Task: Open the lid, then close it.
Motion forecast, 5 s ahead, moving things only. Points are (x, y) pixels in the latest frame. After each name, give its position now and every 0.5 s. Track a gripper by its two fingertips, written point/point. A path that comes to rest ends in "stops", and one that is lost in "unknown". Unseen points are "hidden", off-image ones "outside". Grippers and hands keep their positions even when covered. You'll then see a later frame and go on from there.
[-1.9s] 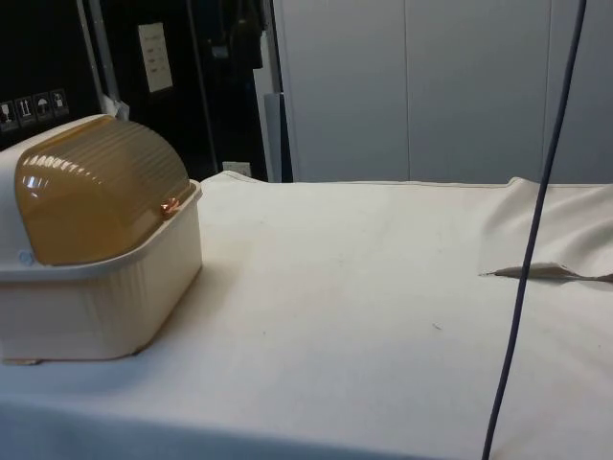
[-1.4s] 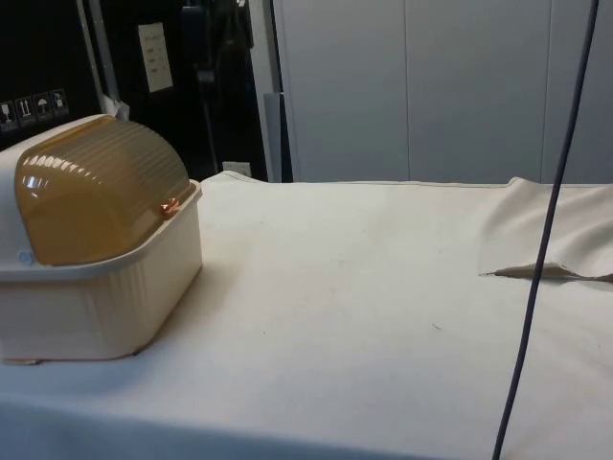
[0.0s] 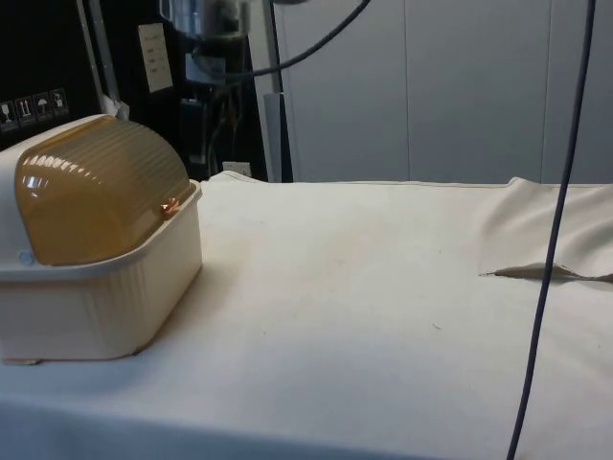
translucent amber lid with copper knob: (99, 189) (99, 189) (99, 189) (99, 189) (99, 189) (99, 189) (97, 189) (92, 185) (82, 181) (75, 177) (73, 173)
cream plastic storage box: (84, 249) (84, 249) (84, 249) (84, 249) (84, 249) (84, 249) (83, 249) (80, 248) (75, 247) stops
black two-finger gripper: (198, 178)/(223, 160) (192, 196)/(215, 175) (185, 213)/(207, 191) (185, 215)/(202, 197) (186, 213)/(196, 202) (187, 211)/(191, 207) (182, 212)/(187, 208) (175, 205)/(180, 201) (164, 194)/(169, 191) (155, 183)/(160, 180) (147, 172)/(152, 169)

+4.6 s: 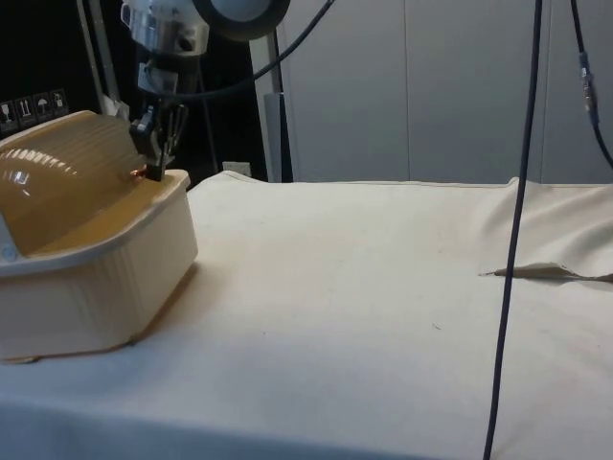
translucent amber lid with copper knob: (74, 175) (73, 172) (70, 169) (58, 168) (47, 169) stops
cream plastic storage box: (72, 245) (77, 247) (81, 249) stops
black two-finger gripper: (153, 180)/(158, 177) (144, 169)/(149, 166) (131, 156)/(136, 153) (114, 145)/(119, 142) (97, 129)/(102, 128) (81, 103)/(88, 101) (69, 84)/(74, 83) (60, 73)/(66, 72) (52, 62)/(57, 61) (37, 55)/(42, 54) (16, 52)/(21, 51)

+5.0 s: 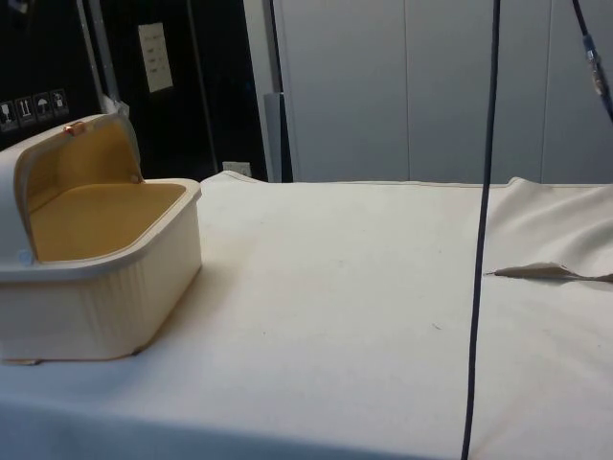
translucent amber lid with copper knob: (47, 169) (47, 169) (47, 169) (47, 169) (47, 169) (47, 169) (47, 169) (47, 169) (48, 169) (52, 168) (62, 167)
black two-finger gripper: (16, 52)/(22, 51) (5, 51)/(11, 50) (7, 74)/(12, 73) (23, 86)/(28, 85) (37, 98)/(43, 97) (45, 113)/(50, 111) (51, 122)/(56, 120) (55, 126)/(61, 124) (58, 128)/(64, 126) (66, 131)/(72, 129) (81, 135)/(87, 133)

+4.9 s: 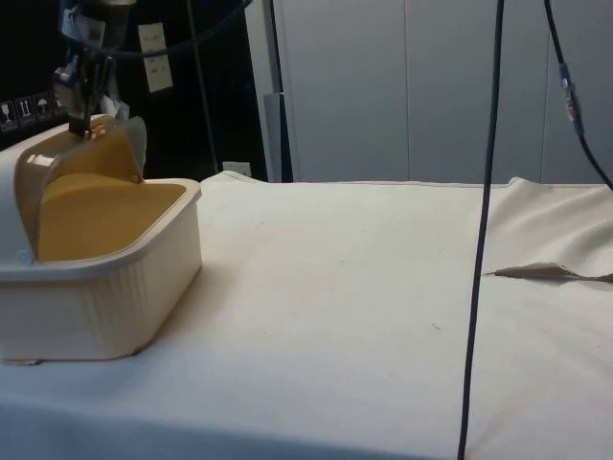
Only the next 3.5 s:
translucent amber lid with copper knob: (59, 167) (70, 168) (80, 174) (99, 189) stops
black two-finger gripper: (77, 134)/(82, 132) (100, 138)/(105, 136) (122, 150)/(127, 148) (141, 158)/(146, 155) (153, 152)/(158, 149) (182, 145)/(187, 142) (207, 144)/(212, 141) (205, 147)/(210, 144)

